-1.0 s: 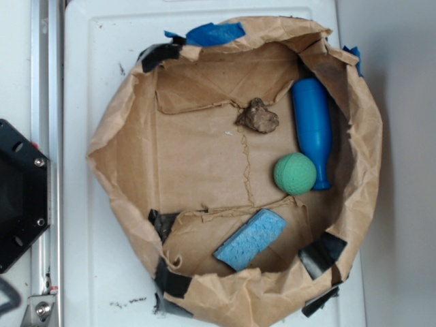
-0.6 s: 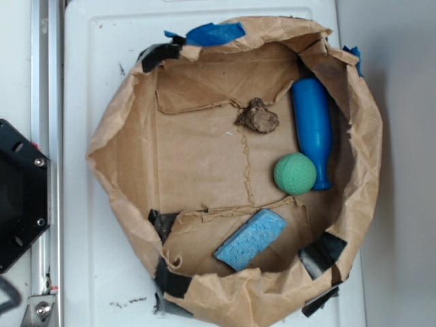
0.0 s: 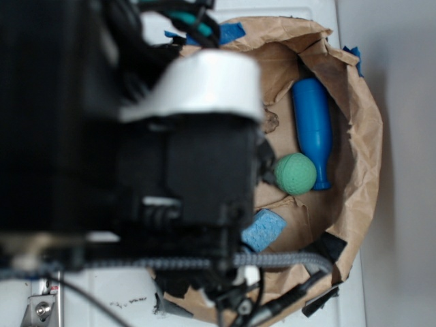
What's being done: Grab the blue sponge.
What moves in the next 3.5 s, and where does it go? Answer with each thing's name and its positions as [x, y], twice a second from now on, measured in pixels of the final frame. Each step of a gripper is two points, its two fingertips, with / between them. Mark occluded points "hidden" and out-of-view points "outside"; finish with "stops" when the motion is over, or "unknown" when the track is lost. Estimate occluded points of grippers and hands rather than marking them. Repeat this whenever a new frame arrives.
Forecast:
blue sponge: [250, 240] [250, 240] [250, 240] [250, 240] [250, 240] hidden [225, 193] [226, 145]
black robot gripper: [215, 140]/[218, 235] [218, 131]/[221, 218] [221, 123]/[225, 201] [200, 140]/[210, 205] [224, 207]/[240, 258] [238, 202]/[255, 243] [233, 178]/[249, 218] [229, 115]/[251, 162]

